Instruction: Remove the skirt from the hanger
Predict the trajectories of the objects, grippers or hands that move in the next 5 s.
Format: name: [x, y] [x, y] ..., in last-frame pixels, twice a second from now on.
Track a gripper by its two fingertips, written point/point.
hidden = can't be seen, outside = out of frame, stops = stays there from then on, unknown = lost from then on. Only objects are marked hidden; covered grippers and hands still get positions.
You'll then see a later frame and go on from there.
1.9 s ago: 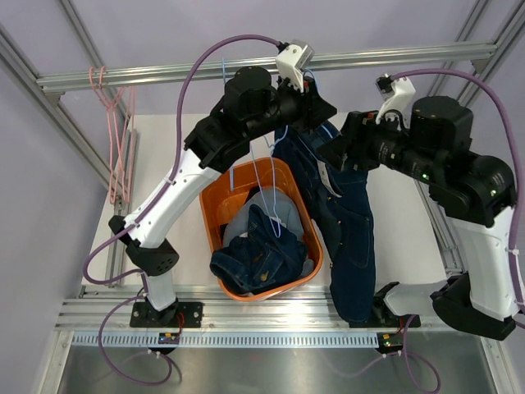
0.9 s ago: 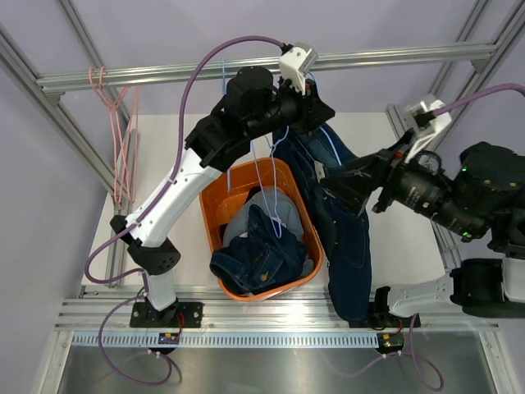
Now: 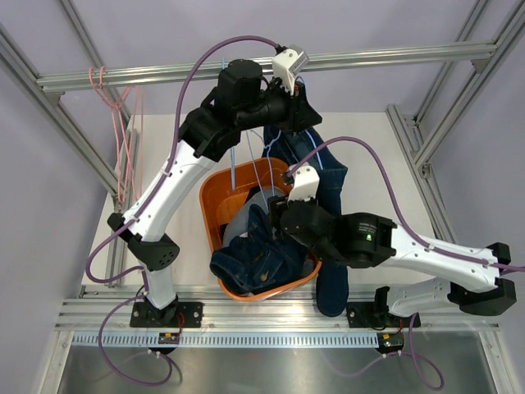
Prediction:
dark blue denim skirt: [320, 205] [318, 205] [319, 206] [327, 207] [329, 193] [322, 190] [312, 188] [305, 186] [302, 189] [313, 205] [317, 217]
light blue wire hanger: [303, 131] [303, 136] [305, 137] [310, 131] [305, 106] [298, 110] [278, 119] [265, 122] [262, 127] [281, 135] [290, 144]
light blue wire hanger: [265, 172] [264, 173] [263, 170] [272, 160] [270, 174] [301, 173] [349, 164] [382, 150] [410, 131] [383, 119] [386, 120]
robot's left gripper: [317, 116]/[320, 118] [318, 122]/[321, 124] [319, 122]/[322, 125] [327, 113]/[330, 116] [314, 77]/[317, 78] [309, 95]/[313, 96] [283, 107]/[287, 107] [271, 109]/[275, 109] [272, 115]/[275, 116] [295, 121]/[298, 123] [305, 130]/[307, 132]
robot's right gripper: [268, 216]/[291, 208] [261, 209]/[282, 203] [272, 197]/[272, 197] [288, 188]/[288, 188] [302, 210]/[302, 210] [331, 211]/[331, 211] [384, 193]/[384, 193] [403, 193]/[403, 193] [420, 166]/[420, 166] [385, 152]/[385, 152] [386, 145]/[386, 145]

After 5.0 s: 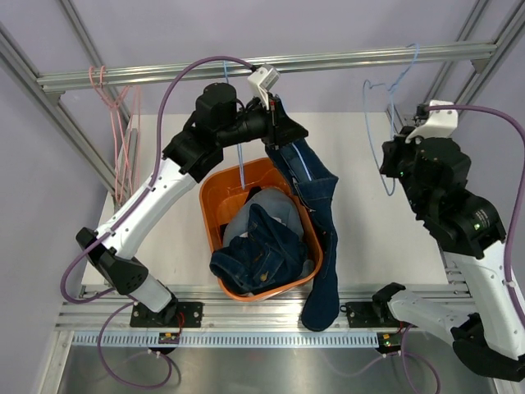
dark blue denim skirt: [317, 218] [324, 234] [326, 235] [339, 239] [349, 243] [358, 248] [360, 245] [362, 247] [369, 266] [376, 284] [375, 280]
light blue wire hanger: [290, 144] [306, 159] [309, 162] [326, 160] [333, 163] [341, 166] [351, 169] [357, 177] [350, 205] [346, 231] [350, 221]
light blue wire hanger: [386, 120] [391, 115] [391, 113] [392, 110] [392, 103] [392, 97] [390, 100] [389, 102] stops
robot's left gripper: [305, 130]/[307, 132] [323, 143]/[326, 145] [327, 147]/[329, 149] [344, 142]/[348, 145] [350, 145]/[354, 148] [349, 146]/[354, 149] [340, 145]/[370, 165] [282, 129]/[311, 158] [280, 160]/[294, 205] [276, 177]/[279, 228] [300, 210]/[299, 226]
robot's right gripper: [386, 144]/[386, 144] [395, 138]/[395, 138] [382, 149]/[392, 151] [389, 146]/[417, 152] [376, 172]/[392, 169] [348, 194]/[357, 189] [355, 189]/[355, 189] [366, 206]/[366, 206] [363, 237]/[363, 237] [373, 269]/[373, 269] [375, 272]/[375, 272]

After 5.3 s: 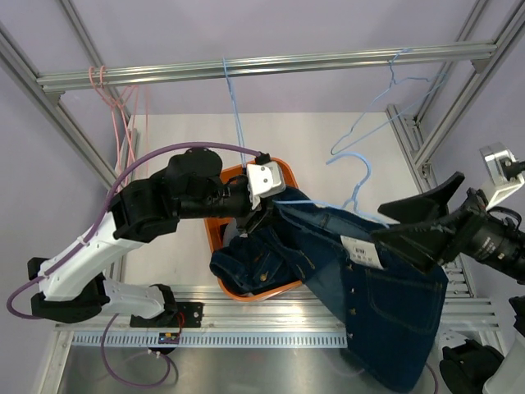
dark blue denim skirt: [372, 276] [360, 244] [351, 215] [353, 213] [351, 213] [345, 213] [341, 220] [339, 220] [320, 211] [315, 209] [279, 210]
light blue wire hanger: [350, 212] [356, 184] [364, 166] [371, 165] [375, 163] [378, 163] [378, 171] [375, 174] [360, 168] [361, 155] [355, 88]
robot's left gripper: [281, 201]/[285, 217] [272, 187]/[282, 199] [282, 183]/[293, 194] [296, 180]/[307, 191] [289, 171]/[320, 199] [247, 173]/[279, 202] [261, 195]/[276, 220] [259, 204]/[260, 205] [236, 189]/[237, 190] [217, 188]/[217, 188] [211, 180]/[212, 180]
robot's right gripper: [373, 228]/[379, 204] [366, 153]/[383, 149] [359, 135]/[382, 138] [373, 145]/[374, 145] [372, 147]/[373, 147] [377, 144]/[379, 144] [375, 153]/[377, 153] [385, 152]/[388, 152] [386, 150]/[388, 150] [406, 143]/[408, 143] [401, 74]/[402, 75]

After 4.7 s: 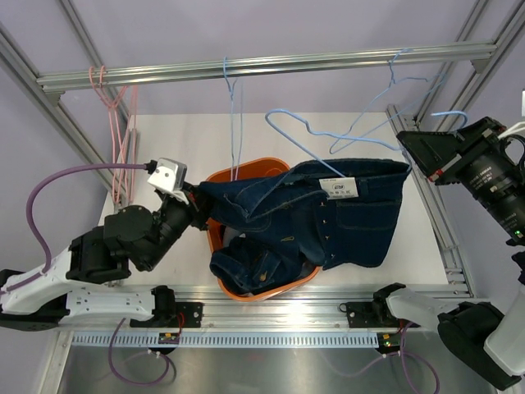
dark blue denim skirt: [313, 209] [262, 209] [219, 185] [168, 172] [240, 199] [271, 219] [277, 230] [277, 232] stops
light blue wire hanger: [361, 150] [354, 63] [378, 89] [383, 106] [390, 120] [394, 132] [400, 145] [414, 160] [403, 181] [383, 207] [360, 232]
orange plastic basket: [261, 229] [261, 229] [261, 229] [261, 229] [263, 228] [265, 228] [266, 227] [267, 227] [270, 228] stops
robot's left gripper: [216, 186]/[217, 186] [213, 177]/[214, 177] [148, 106]/[149, 107] [157, 84]/[158, 84] [252, 125]/[253, 126] [238, 181]/[239, 182] [259, 213]/[260, 213] [272, 229]/[273, 229] [264, 216]/[295, 230] [240, 177]/[273, 203] [327, 187]/[348, 231]
robot's right gripper: [403, 131]/[405, 132] [408, 43]/[408, 45] [448, 71]/[449, 71] [441, 85]/[442, 85] [462, 101]/[463, 101] [451, 114]/[453, 114] [452, 125]/[454, 126] [471, 142]/[473, 143] [434, 158]/[437, 159] [394, 176]/[397, 176] [368, 197]/[370, 196]

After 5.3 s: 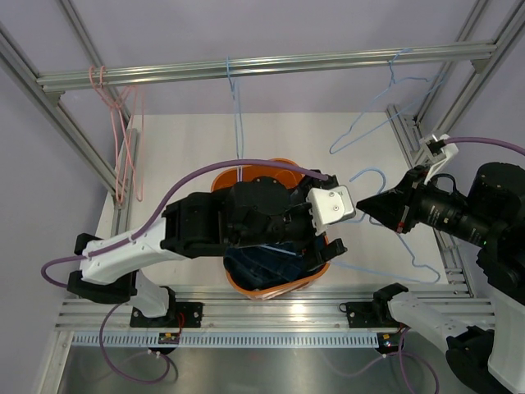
light blue wire hanger: [355, 242] [370, 258] [351, 246] [322, 231] [333, 228] [360, 209] [356, 179] [340, 146] [324, 114] [317, 111] [317, 119]
robot's left gripper: [332, 206]/[346, 248] [333, 221]/[340, 249] [325, 239]/[325, 240] [284, 218]/[284, 219] [299, 217]/[299, 218] [242, 165]/[273, 195] [206, 159]/[240, 180] [209, 170]/[241, 189] [196, 174]/[225, 193] [195, 178]/[224, 197] [200, 183]/[228, 202]
robot's right gripper: [358, 201]/[360, 200] [352, 212]/[353, 211] [348, 223]/[356, 205] [350, 236]/[354, 216] [356, 234]/[356, 233] [361, 216]/[362, 215] [350, 172]/[350, 172] [342, 115]/[342, 116] [316, 96]/[317, 98] [307, 102]/[307, 103] [307, 121]/[308, 122]

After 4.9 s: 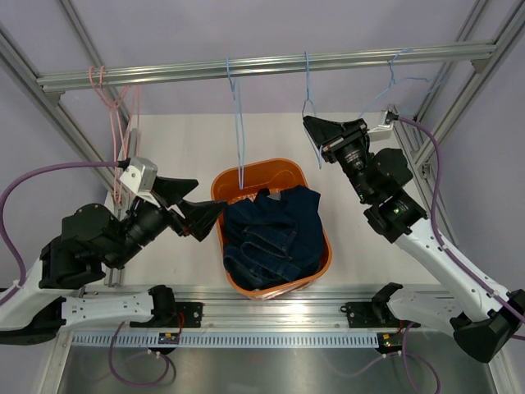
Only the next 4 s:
light blue wire hanger: [313, 119] [346, 115] [353, 113] [362, 110] [364, 106] [360, 102] [358, 99] [334, 102] [304, 105]
light blue wire hanger: [389, 105] [401, 105] [395, 107] [393, 108] [394, 105] [394, 104] [393, 105] stops
robot's left gripper: [199, 182]/[227, 201] [209, 190]/[236, 208] [215, 196]/[242, 213] [216, 199]/[241, 215] [209, 202]/[234, 219] [221, 205]/[246, 224] [241, 207]/[264, 230] [243, 207]/[266, 230] [234, 206]/[257, 229]
robot's right gripper: [306, 120]/[307, 121] [305, 121]/[320, 133] [313, 122]/[338, 132] [315, 120]/[324, 136] [316, 104]/[321, 119] [295, 114]/[297, 122] [294, 106]/[301, 109] [272, 114]/[273, 116] [242, 118]/[244, 119]

